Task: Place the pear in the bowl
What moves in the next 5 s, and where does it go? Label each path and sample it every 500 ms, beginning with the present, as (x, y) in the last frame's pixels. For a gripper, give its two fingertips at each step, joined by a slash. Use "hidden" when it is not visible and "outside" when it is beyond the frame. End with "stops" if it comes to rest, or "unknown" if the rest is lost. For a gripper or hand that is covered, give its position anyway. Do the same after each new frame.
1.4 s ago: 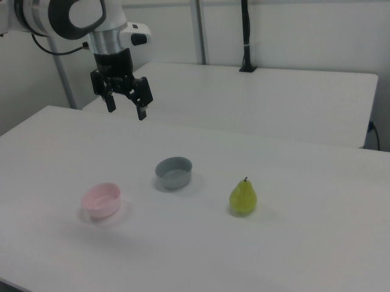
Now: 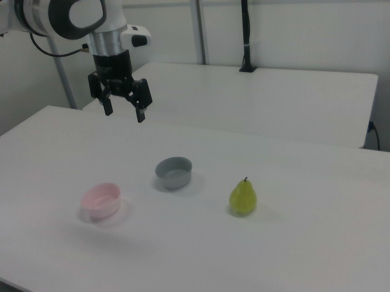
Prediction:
green pear: (243, 198) (243, 198) (243, 198) (243, 198) (243, 198) (244, 197) (245, 197) (246, 197) (240, 192) (219, 182) (155, 158)
gripper: (141, 120)/(112, 114) (154, 122)/(120, 121) (203, 140)/(169, 141) (240, 164)/(208, 165) (254, 180)/(225, 179) (260, 187)/(231, 185) (256, 190)/(236, 189) (254, 188)/(239, 186) (252, 186)/(237, 185) (232, 172)/(217, 171) (161, 140)/(145, 138)

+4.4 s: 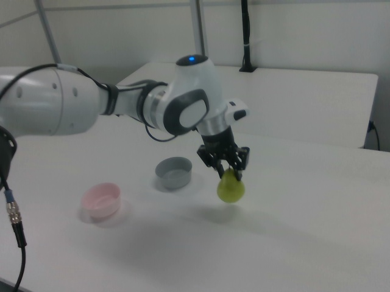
green pear: (230, 186) (167, 162) (117, 149) (106, 166) (98, 181) (100, 188) (102, 193) stops
gripper: (240, 178)/(225, 176) (174, 143)/(158, 141) (119, 141)/(103, 139) (104, 159)/(91, 157) (107, 172)/(93, 170) (108, 180)/(95, 177) (111, 184)/(98, 182) (117, 181)/(93, 176) (119, 156)/(95, 150) (134, 129)/(109, 121) (150, 117)/(122, 111)

